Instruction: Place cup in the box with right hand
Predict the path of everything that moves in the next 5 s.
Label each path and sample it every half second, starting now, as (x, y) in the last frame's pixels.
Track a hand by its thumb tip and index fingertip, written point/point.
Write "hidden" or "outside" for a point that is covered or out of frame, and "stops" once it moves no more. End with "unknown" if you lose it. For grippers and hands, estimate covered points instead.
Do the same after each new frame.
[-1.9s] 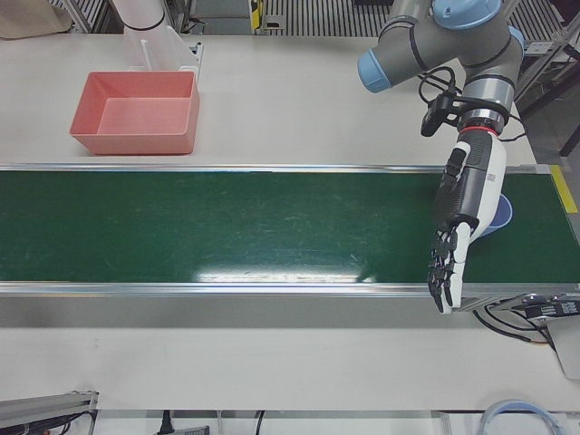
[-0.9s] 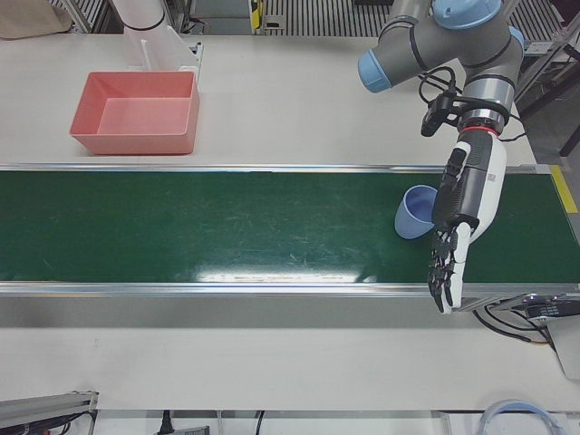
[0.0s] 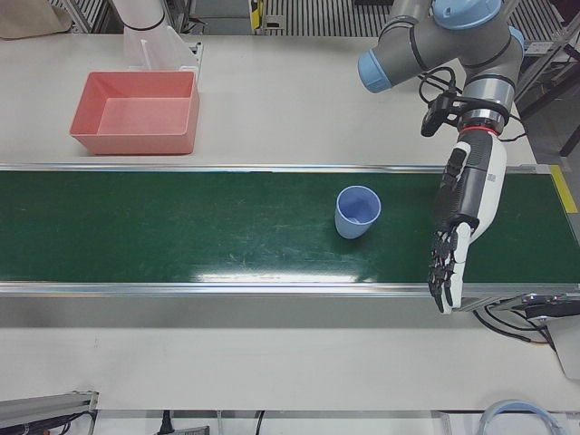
blue plastic cup: (357, 212) (323, 212) (288, 211) (254, 211) (218, 211) (184, 210) (150, 210) (115, 210) (79, 210) (44, 209) hidden

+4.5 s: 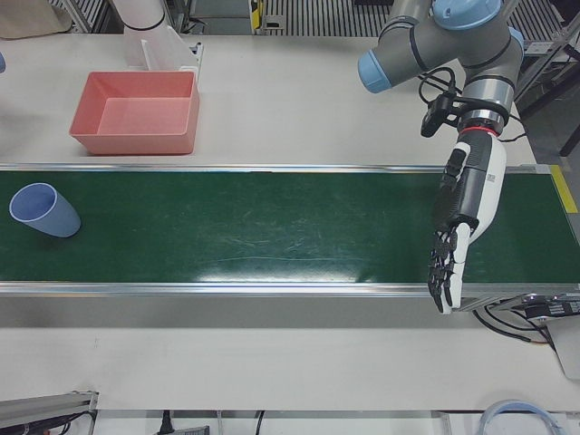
blue plastic cup: (44, 209) hidden hidden hidden hidden hidden hidden hidden hidden (30, 61) (78, 85)
left robot hand: outside outside outside outside outside outside outside outside outside (49, 50)/(44, 82) (81, 77)/(69, 106)

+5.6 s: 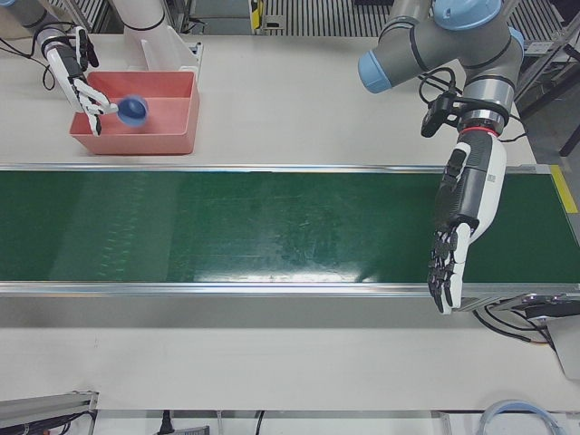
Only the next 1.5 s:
blue plastic cup: (132, 111) (162, 123) (172, 125) (176, 126)
left robot hand: (116, 108)/(97, 133) (44, 92)/(36, 126) outside outside

